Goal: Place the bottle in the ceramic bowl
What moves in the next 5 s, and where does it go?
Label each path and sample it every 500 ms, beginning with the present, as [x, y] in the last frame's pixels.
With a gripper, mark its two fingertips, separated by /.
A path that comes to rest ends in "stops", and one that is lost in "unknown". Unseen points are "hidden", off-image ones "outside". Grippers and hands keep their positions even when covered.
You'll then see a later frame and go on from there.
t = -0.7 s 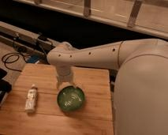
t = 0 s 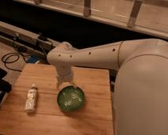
robot's right gripper: [59, 89]/[75, 87] [59, 89]/[75, 87] [59, 89]/[75, 87] [57, 89]/[73, 86] [42, 87]/[57, 81] [33, 88]/[49, 80] [33, 89]/[49, 82] [25, 94]/[40, 85] [21, 95]/[36, 86] [23, 96]/[38, 88] [26, 99]/[41, 92]

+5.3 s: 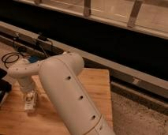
small white-labeled bottle: [31, 100] [32, 100] [33, 100] [34, 99] [36, 94] [37, 89] [45, 84] [56, 85] [60, 90] [64, 93] [64, 94]
robot's right gripper: [25, 102]/[40, 95] [29, 104]/[38, 100] [33, 101]/[34, 101] [33, 99]/[34, 99] [35, 93]/[36, 92] [35, 90]/[36, 89] [44, 82]/[45, 82] [58, 84]/[59, 84] [59, 88]/[60, 88] [62, 91]/[64, 90] [58, 91]/[67, 90]

